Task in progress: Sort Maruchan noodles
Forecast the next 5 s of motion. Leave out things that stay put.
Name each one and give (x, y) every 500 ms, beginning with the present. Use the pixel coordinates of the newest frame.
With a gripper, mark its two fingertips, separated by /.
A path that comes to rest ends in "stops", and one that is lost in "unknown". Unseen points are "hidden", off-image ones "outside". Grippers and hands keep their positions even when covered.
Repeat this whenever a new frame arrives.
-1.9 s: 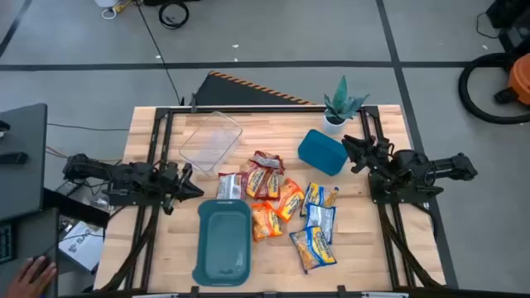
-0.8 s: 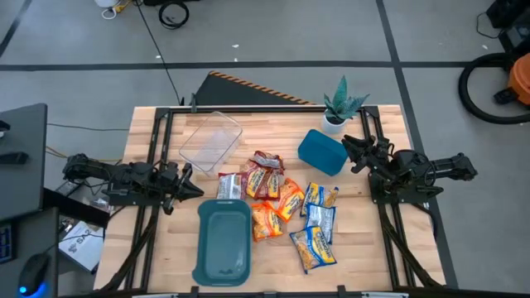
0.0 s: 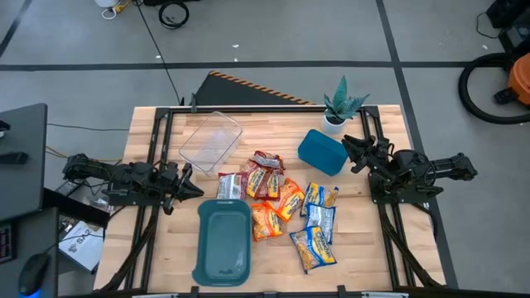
red Maruchan noodle packet: (267, 163) (267, 163) (267, 163) (267, 163) (267, 163) (267, 163) (267, 163) (267, 160) (279, 144) (293, 144) (307, 145)
robot's left gripper: (204, 193)/(203, 195) (204, 190)/(204, 191) (206, 178)/(205, 179) (202, 173)/(201, 175) (197, 169)/(197, 170) (197, 153)/(198, 155) (199, 155)/(199, 155) (199, 156)/(200, 156) stops
robot's right gripper: (342, 139)/(344, 135) (342, 139)/(344, 135) (343, 142)/(343, 139) (342, 145)/(342, 140) (312, 157)/(314, 150) (282, 161)/(285, 152) (267, 163)/(270, 149) (269, 160)/(270, 157) (277, 146)/(277, 145) (310, 143)/(311, 142) (316, 144)/(316, 143)

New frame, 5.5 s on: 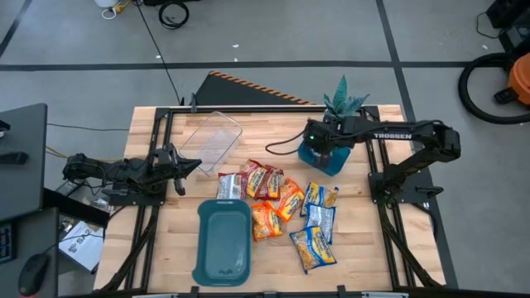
red Maruchan noodle packet: (321, 146) (323, 146) (323, 144) (323, 144) (323, 144) hidden hidden (329, 151) (331, 152) (335, 153) (336, 154)
red Maruchan noodle packet: (267, 183) (267, 183) (267, 183) (267, 181) (283, 164) (302, 149) (316, 144) (318, 148) (317, 148) (322, 147) (326, 147)
robot's right gripper: (316, 145)/(317, 140) (287, 163)/(288, 154) (277, 178)/(274, 169) (277, 176)/(276, 173) (285, 159)/(285, 159) (307, 135)/(307, 135) (318, 130)/(318, 130) (326, 142)/(326, 141) (328, 150)/(330, 145) (316, 152)/(320, 143) (297, 148)/(301, 138)

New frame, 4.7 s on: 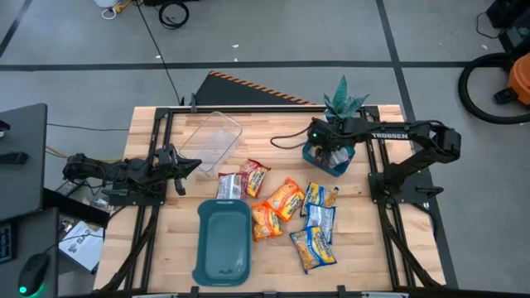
red Maruchan noodle packet: (253, 178) (253, 178) (253, 177) (261, 170) (284, 155) (313, 144) (322, 143) stops
robot's right gripper: (318, 151)/(322, 142) (284, 161)/(286, 151) (265, 176)/(263, 166) (264, 168)/(264, 168) (285, 148)/(285, 148) (320, 132)/(321, 132) (328, 138)/(328, 137) (328, 142)/(331, 137) (313, 131)/(317, 124) (268, 164)/(268, 155) (244, 180)/(243, 171)

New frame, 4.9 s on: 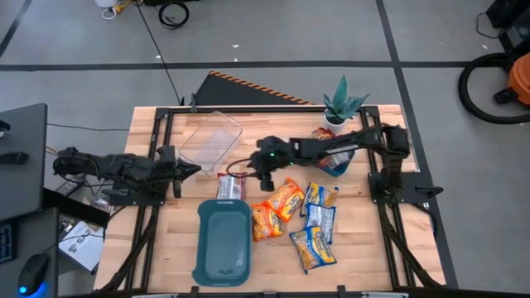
red noodle packet with white label: (231, 187) (231, 187) (232, 187) (246, 176) (281, 147) (314, 135) (337, 128) (344, 123) (344, 135) (333, 152) (335, 148)
robot's right gripper: (247, 178)/(246, 169) (236, 181)/(236, 171) (238, 179)/(238, 178) (250, 164)/(250, 163) (281, 143)/(281, 143) (326, 131)/(326, 130) (347, 128)/(347, 128) (352, 118)/(352, 118) (350, 131)/(350, 131) (327, 160)/(327, 159) (331, 161)/(333, 154)

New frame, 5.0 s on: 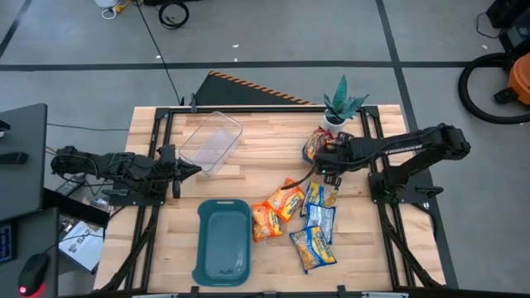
robot's left gripper: (202, 168)/(202, 169) (202, 169)/(202, 169) (202, 168)/(202, 169) (202, 168)/(202, 169) (202, 167)/(202, 167) (202, 167)/(202, 167) (202, 167)/(202, 168) (213, 172)/(213, 172) (234, 174)/(234, 174) (263, 182)/(263, 185) (280, 202)/(277, 214)
robot's right gripper: (331, 161)/(333, 154) (338, 164)/(342, 155) (342, 170)/(346, 158) (355, 162)/(364, 149) (342, 149)/(348, 137) (337, 159)/(340, 147) (338, 150)/(343, 136) (310, 151)/(315, 137) (295, 176)/(299, 162) (309, 177)/(314, 162) (316, 168)/(323, 154)

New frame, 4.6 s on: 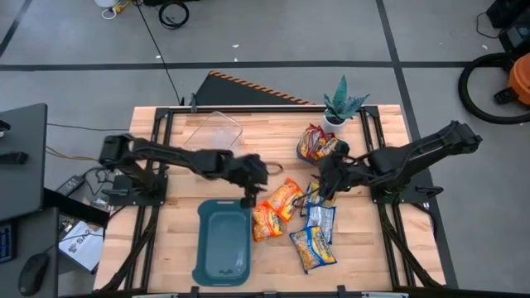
orange Maruchan noodle packet: (286, 199) (287, 197) (288, 195) (289, 194) (290, 193) (289, 191) (283, 185) (277, 178) (263, 160) (235, 131) (220, 127)
robot's left gripper: (267, 186)/(267, 192) (282, 205)/(278, 216) (283, 206)/(280, 212) (282, 205)/(282, 205) (282, 205)/(281, 208) (288, 201)/(284, 210) (284, 205)/(284, 205) (283, 193)/(283, 193) (263, 157)/(263, 157) (233, 125)/(233, 125) (220, 120)/(220, 120)

